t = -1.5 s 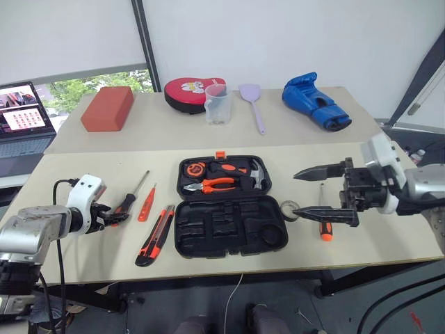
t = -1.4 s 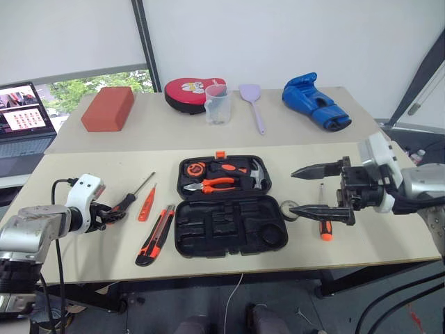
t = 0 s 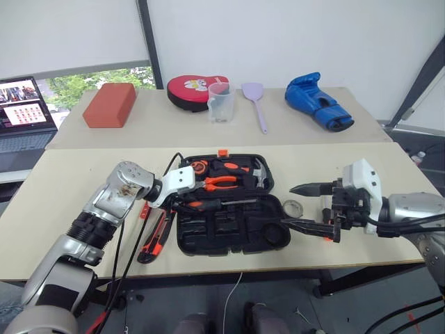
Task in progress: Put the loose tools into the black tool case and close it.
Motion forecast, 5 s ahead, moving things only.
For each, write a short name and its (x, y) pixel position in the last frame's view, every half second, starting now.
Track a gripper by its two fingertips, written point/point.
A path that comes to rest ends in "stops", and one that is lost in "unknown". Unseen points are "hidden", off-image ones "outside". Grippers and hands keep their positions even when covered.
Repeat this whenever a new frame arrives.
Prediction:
black and orange flathead screwdriver: (327, 218) (327, 218) (327, 218) (328, 218) (327, 216) (326, 214) (328, 216) (317, 192) (305, 168) (243, 199) (243, 205)
roll of black tape: (293, 210) (293, 210) (293, 210) (294, 210) (291, 209) (289, 208) (291, 209) (288, 208) stops
black tool case: (231, 205) (230, 204) (230, 202) (230, 202) (228, 201) (226, 202) (227, 202) (224, 202) stops
left gripper: (197, 205)/(202, 211) (204, 199)/(206, 209) (211, 198)/(213, 202) (212, 194)/(214, 202) (216, 181)/(217, 207) (217, 179)/(218, 209) (205, 184)/(207, 214) (212, 185)/(213, 216) (219, 187)/(218, 219) (199, 198)/(196, 232) (180, 192)/(184, 225)
right gripper: (289, 190)/(280, 221) (290, 189)/(281, 220) (294, 189)/(283, 219) (314, 200)/(299, 223) (346, 220)/(320, 221) (332, 207)/(324, 210) (326, 170)/(329, 177) (318, 169)/(316, 175) (310, 167)/(302, 174) (252, 194)/(253, 207) (249, 198)/(252, 211)

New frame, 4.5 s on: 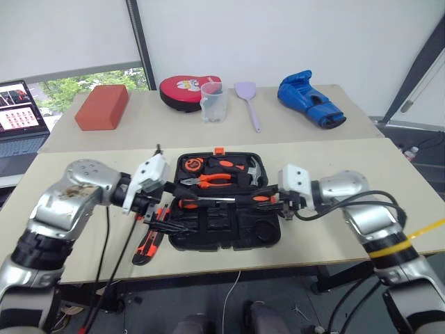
black and orange flathead screwdriver: (243, 199) (243, 205) (240, 208) (238, 210) (235, 210) (238, 211) (238, 211) (238, 211) (240, 210) stops
orange voltage tester pen: (143, 204) (143, 204) (143, 204) (142, 204) (139, 205) (142, 204) (139, 202) (165, 200) (198, 208) (204, 217) (204, 216)
left gripper: (199, 198)/(196, 232) (180, 192)/(184, 225) (181, 189)/(184, 221) (173, 191)/(178, 221) (141, 198)/(156, 221) (126, 199)/(146, 211) (132, 202)/(144, 205) (160, 200)/(163, 206) (191, 206)/(191, 214) (200, 212)/(198, 224) (205, 207)/(202, 224)
right gripper: (252, 194)/(253, 207) (249, 198)/(252, 211) (240, 192)/(241, 213) (231, 202)/(232, 207) (228, 184)/(226, 195) (230, 181)/(229, 209) (235, 182)/(230, 217) (246, 199)/(243, 235) (255, 212)/(252, 247) (253, 209)/(248, 242) (252, 209)/(247, 242)

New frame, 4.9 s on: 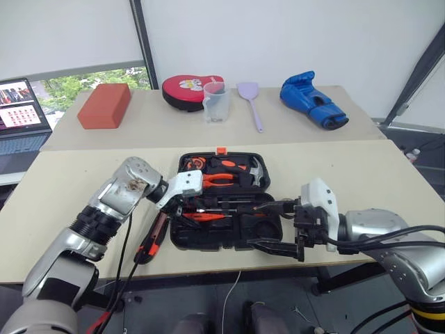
orange and black utility knife: (154, 235) (155, 235) (155, 235) (155, 235) (155, 235) (150, 238) (157, 234) (154, 234) (133, 220) (200, 209) (216, 235)
left gripper: (205, 207)/(202, 227) (205, 207)/(205, 210) (207, 217)/(205, 221) (205, 215)/(204, 218) (207, 211)/(204, 215) (154, 194)/(167, 211) (128, 226)/(148, 242) (144, 226)/(168, 239) (128, 219)/(140, 224) (194, 205)/(196, 225) (207, 225)/(208, 246)
right gripper: (252, 209)/(247, 241) (254, 209)/(248, 243) (255, 209)/(249, 240) (257, 209)/(250, 241) (257, 209)/(250, 241) (254, 200)/(247, 230) (246, 206)/(243, 237) (248, 208)/(243, 241) (251, 208)/(248, 239) (258, 209)/(253, 241) (261, 210)/(252, 243)

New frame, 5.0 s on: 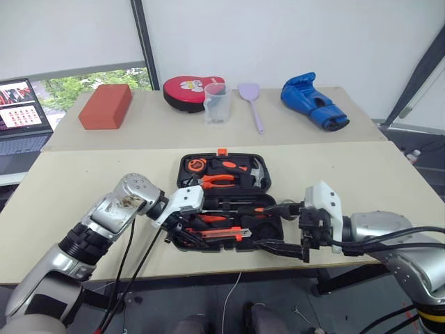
roll of black tape: (288, 209) (288, 209) (288, 209) (288, 209) (288, 209) (288, 209) (288, 209) (286, 209) (285, 208) (274, 222) (266, 232)
left gripper: (207, 225)/(208, 246) (214, 216)/(210, 246) (213, 217)/(213, 236) (213, 219)/(214, 231) (211, 224)/(213, 230) (208, 230)/(209, 235) (212, 183)/(211, 211) (213, 193)/(210, 225) (214, 204)/(208, 239) (216, 209)/(210, 245) (218, 205)/(212, 240)
right gripper: (261, 210)/(252, 243) (262, 212)/(254, 244) (263, 214)/(254, 245) (264, 215)/(255, 246) (265, 216)/(256, 246) (265, 214)/(255, 244) (304, 207)/(295, 235) (296, 209)/(288, 229) (289, 211)/(282, 224) (274, 222)/(268, 235) (265, 221)/(264, 245)

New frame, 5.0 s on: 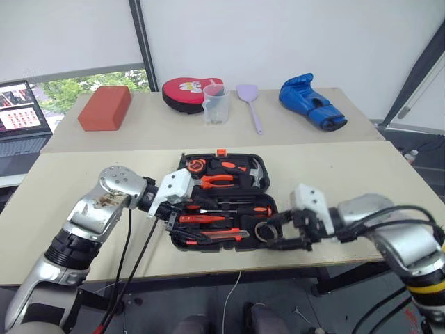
black and orange Phillips screwdriver: (211, 203) (211, 203) (212, 212) (212, 223) (211, 223) (210, 224) (211, 216) (214, 191) hidden hidden hidden
black and orange flathead screwdriver: (241, 211) (242, 211) (244, 220) (246, 232) (245, 232) (244, 232) (243, 223) (245, 197) hidden hidden hidden
orange voltage tester pen: (203, 219) (204, 219) (204, 229) (203, 242) (203, 242) (201, 242) (202, 232) (207, 205) hidden hidden hidden
orange and black utility knife: (213, 237) (214, 237) (216, 248) (216, 263) (215, 262) (213, 263) (215, 250) (218, 220) hidden hidden hidden
roll of black tape: (266, 232) (267, 233) (271, 243) (274, 257) (272, 257) (271, 257) (273, 244) (270, 213) hidden hidden hidden
black tool case: (225, 203) (226, 203) (228, 212) (228, 224) (227, 224) (226, 225) (227, 211) (230, 180) (233, 208) stops
left gripper: (218, 205)/(212, 240) (174, 206)/(176, 215) (173, 224)/(172, 229) (164, 218)/(168, 223) (152, 176)/(164, 181) (167, 181)/(173, 186) (178, 178)/(179, 182) (177, 159)/(179, 163) (138, 187)/(150, 198) (163, 180)/(175, 198) (198, 161)/(204, 186)
right gripper: (265, 221)/(264, 245) (286, 198)/(285, 202) (282, 215)/(283, 221) (292, 213)/(288, 220) (297, 174)/(285, 184) (277, 177)/(272, 183) (267, 171)/(266, 175) (277, 152)/(278, 156) (312, 184)/(304, 196) (289, 225)/(284, 239) (273, 232)/(269, 238)

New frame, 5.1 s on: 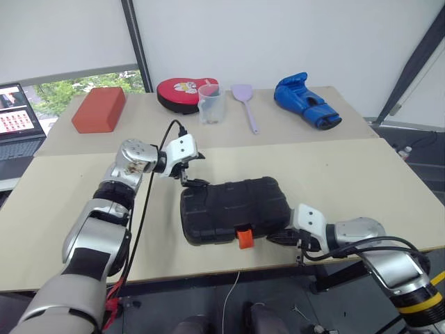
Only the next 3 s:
black tool case: (234, 211) (237, 221) (238, 221) (239, 223) (239, 223) (236, 222) (236, 221)
left gripper: (205, 157)/(210, 184) (212, 185)/(211, 210) (241, 193)/(237, 221) (244, 194)/(237, 224) (244, 195)/(237, 225) (243, 199)/(239, 223) (242, 210)/(243, 219)
right gripper: (270, 234)/(266, 238) (278, 224)/(276, 227) (272, 225)/(270, 229) (269, 243)/(267, 246) (270, 250)/(268, 253) (268, 236)/(267, 240) (260, 228)/(259, 232)

